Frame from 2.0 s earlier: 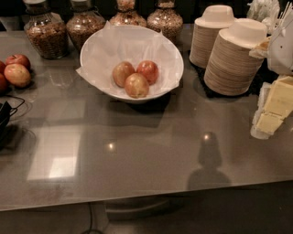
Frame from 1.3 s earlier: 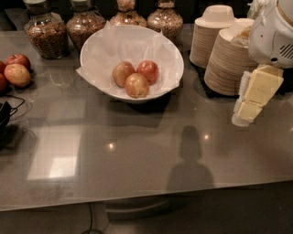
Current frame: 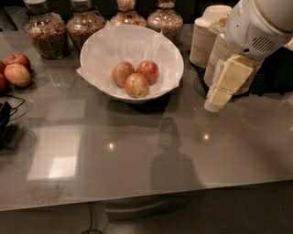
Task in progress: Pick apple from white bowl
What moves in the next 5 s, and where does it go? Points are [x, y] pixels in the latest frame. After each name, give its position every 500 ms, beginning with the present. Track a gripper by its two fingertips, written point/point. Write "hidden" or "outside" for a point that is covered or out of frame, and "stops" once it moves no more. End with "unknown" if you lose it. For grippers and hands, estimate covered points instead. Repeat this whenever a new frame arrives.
robot gripper: [211, 108]/[210, 29] [180, 96]/[184, 21] [159, 89]/[163, 24] [144, 86]/[148, 28] [141, 88]/[145, 27] [130, 80]/[138, 28] [119, 72]/[128, 27] [120, 75]/[132, 28] [117, 77]/[130, 32] [113, 78]/[127, 38] [112, 80]/[126, 44]

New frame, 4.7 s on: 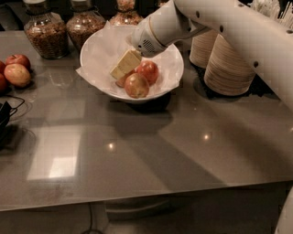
robot gripper: [113, 78]/[127, 40] [112, 81]/[126, 47] [113, 82]/[127, 51] [115, 83]/[129, 53] [114, 83]/[129, 55] [113, 83]/[127, 56] [112, 83]/[126, 58] [112, 84]/[125, 59] [112, 83]/[123, 63] [113, 83]/[121, 67] [114, 81]/[120, 65]

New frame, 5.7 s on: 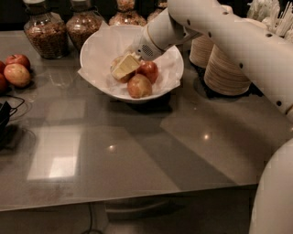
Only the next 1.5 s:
red-yellow apple: [123, 69] [126, 63] [134, 56] [141, 53]
robot gripper: [115, 76]/[120, 59] [119, 69]/[122, 53] [130, 62]/[130, 45] [139, 58]/[136, 41]

